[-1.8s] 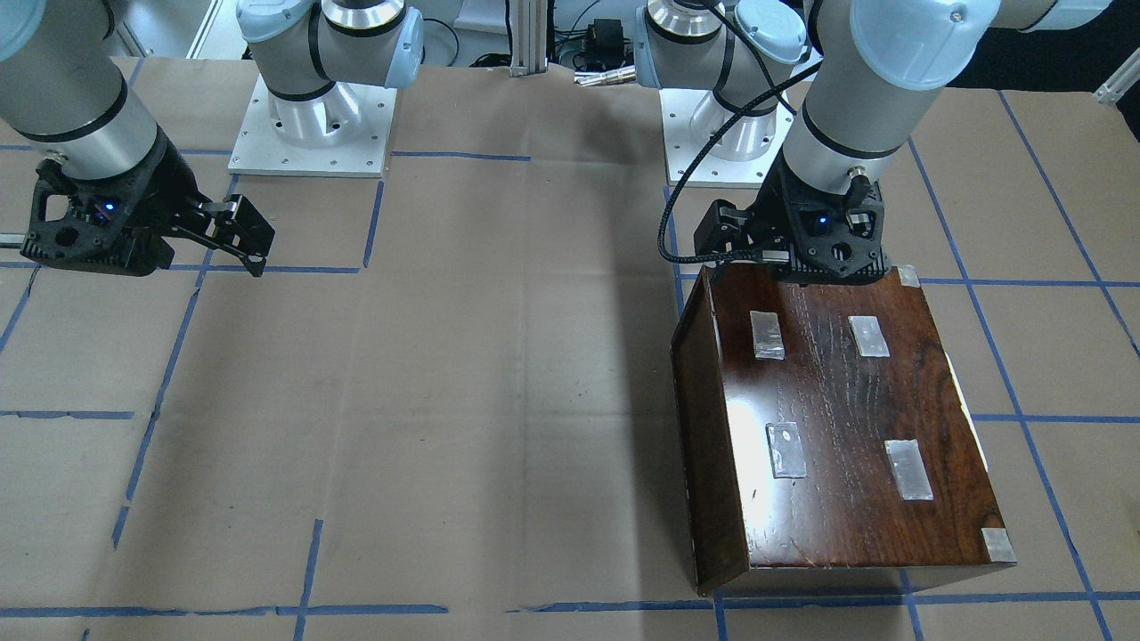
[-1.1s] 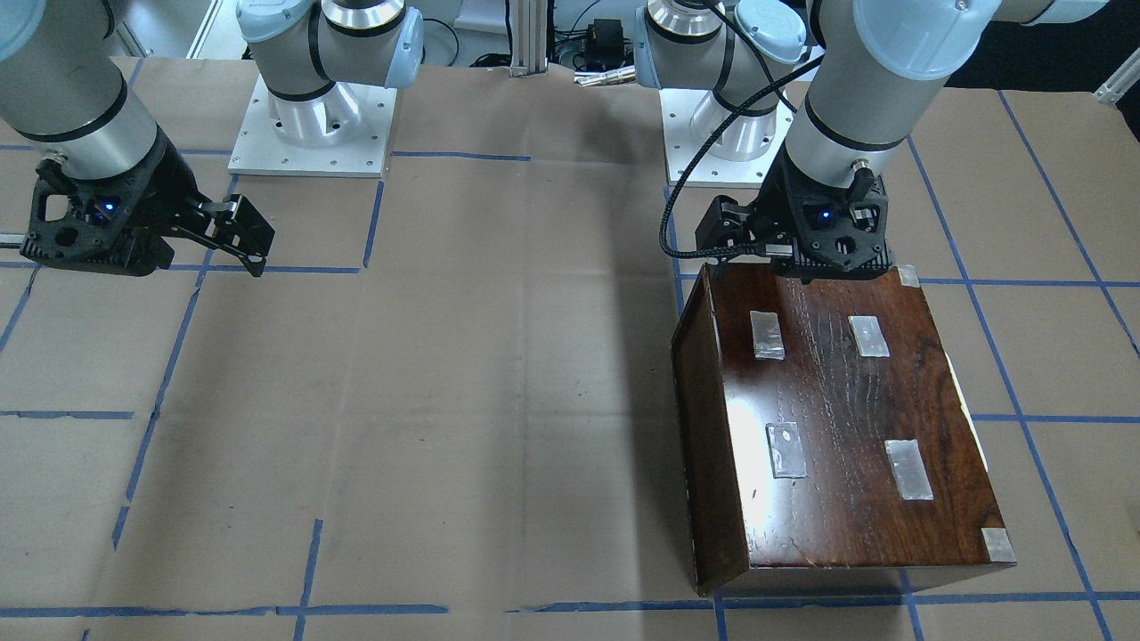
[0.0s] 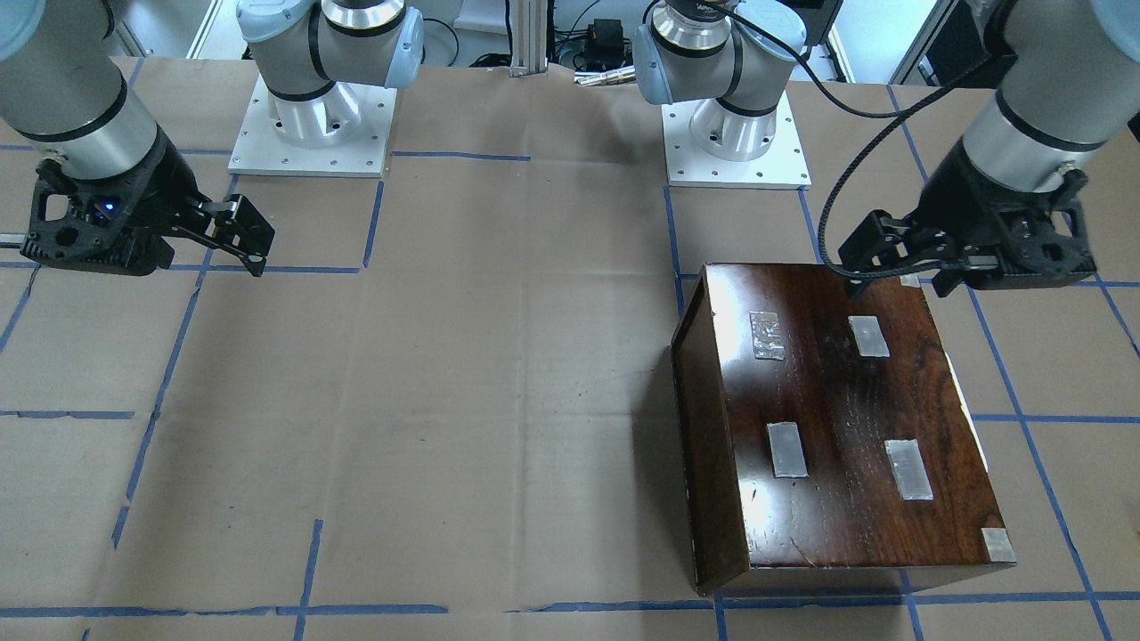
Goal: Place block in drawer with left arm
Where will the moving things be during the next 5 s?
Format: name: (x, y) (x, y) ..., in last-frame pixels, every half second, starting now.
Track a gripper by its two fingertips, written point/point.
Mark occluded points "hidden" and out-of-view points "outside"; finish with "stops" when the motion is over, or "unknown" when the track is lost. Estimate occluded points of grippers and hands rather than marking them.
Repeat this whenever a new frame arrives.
robot's left gripper: (930, 291)/(849, 293) (1040, 309)/(966, 306) (1073, 331)/(1012, 320) (1051, 354)/(997, 340) (1035, 370)/(985, 357) (1014, 382)/(968, 370) (1006, 397)/(962, 386) (1000, 411)/(955, 402) (993, 420)/(950, 411) (996, 430)/(951, 422) (1006, 433)/(961, 424)

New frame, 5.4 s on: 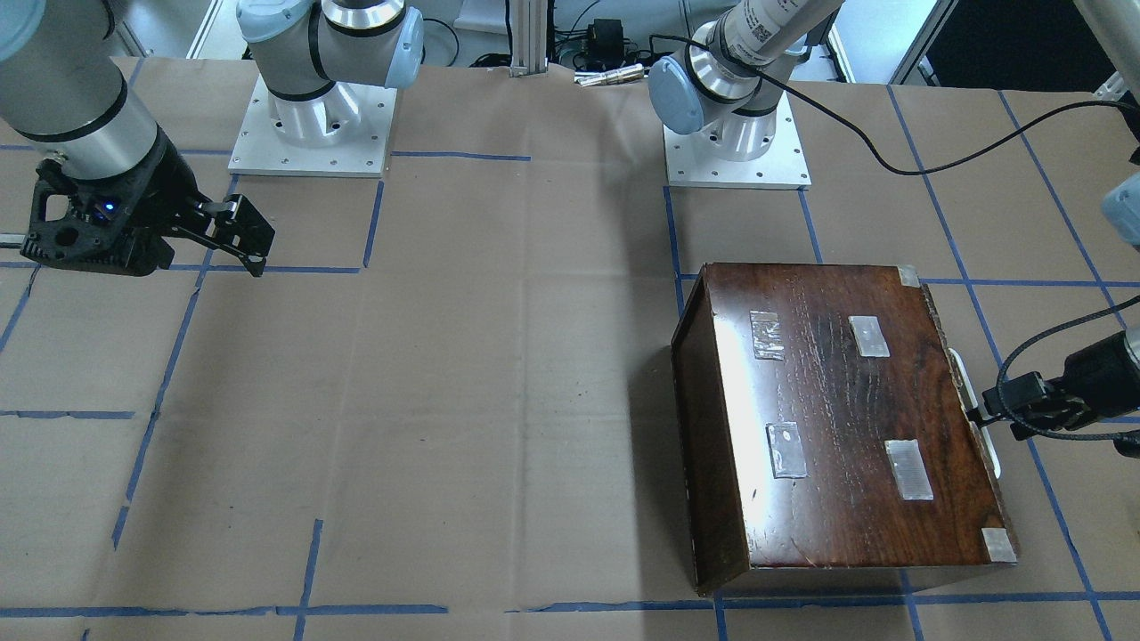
light wooden drawer: (859, 427) (871, 427) (884, 426) (895, 426) (904, 427) (915, 427) (927, 427) (938, 427) (948, 427) (958, 427) (960, 427)
robot's left gripper: (1010, 434)/(964, 425) (1016, 437)/(970, 429) (1031, 437)/(982, 431) (1046, 431)/(998, 426) (1060, 430)/(1010, 426) (1076, 430)/(1025, 427) (1090, 424)/(1040, 422) (1101, 423)/(1049, 423) (1124, 422)/(1071, 423) outside/(1092, 423) outside/(1129, 419)

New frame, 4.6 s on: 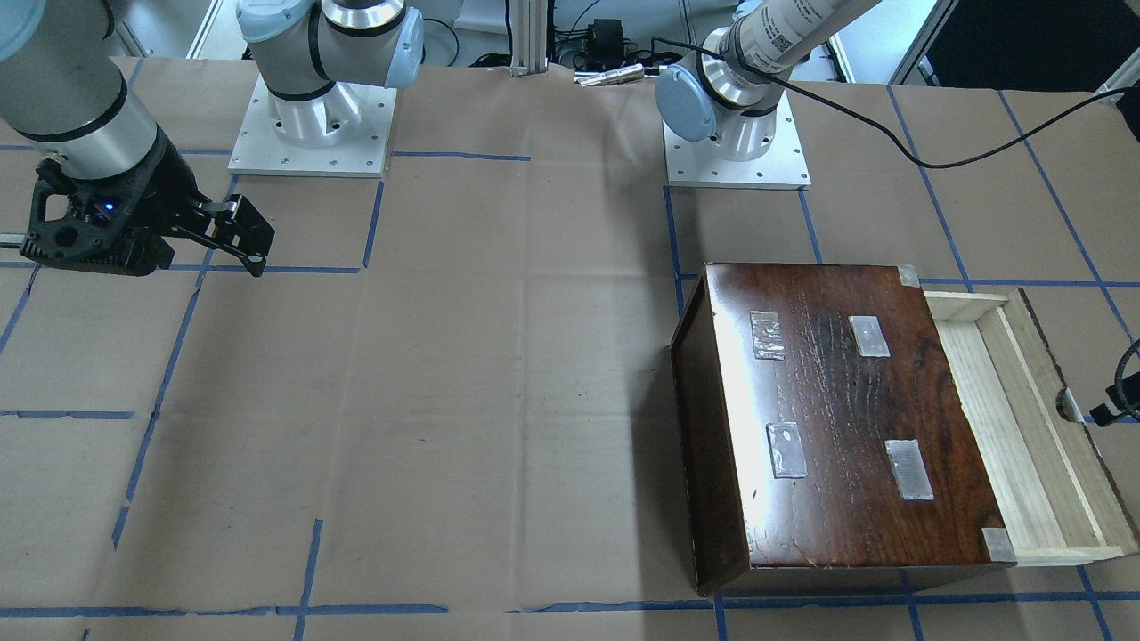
robot's left gripper: outside/(1096, 421) outside outside outside outside outside outside outside outside outside outside

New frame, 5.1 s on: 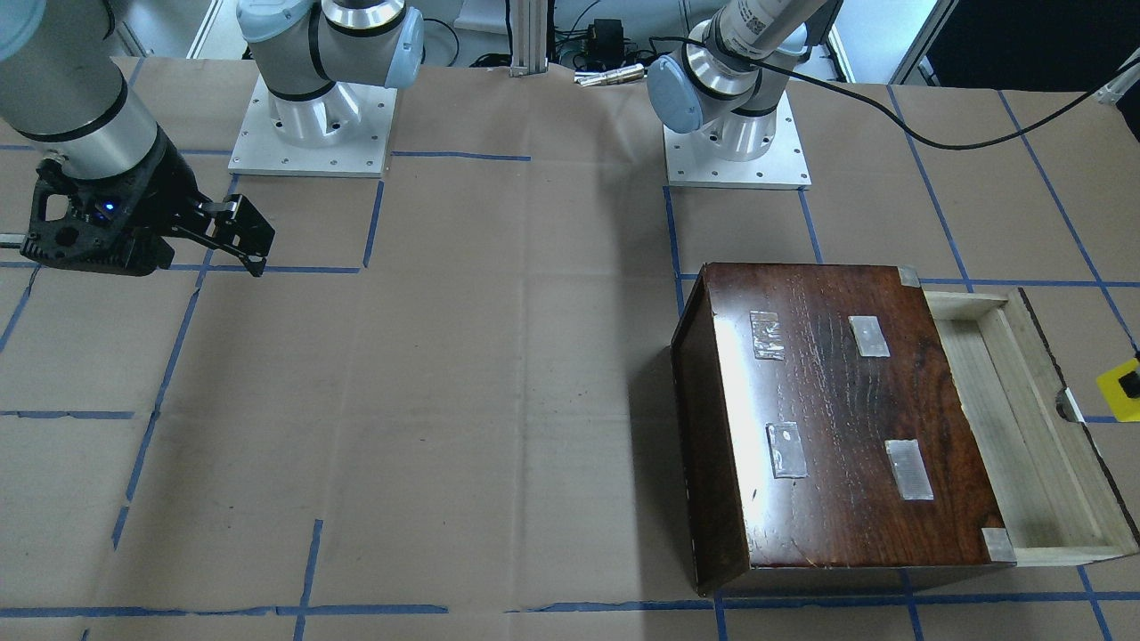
yellow block: (1124, 390) (1077, 399) (1031, 407) (984, 416) stops
robot's left gripper: outside/(1126, 390) (1035, 397)/(996, 399) (1001, 406)/(962, 409) (1038, 401)/(971, 407) (1065, 369)/(995, 375) (1007, 333)/(934, 339) (903, 300)/(828, 309) (829, 266)/(751, 270) (806, 258)/(726, 263) stops

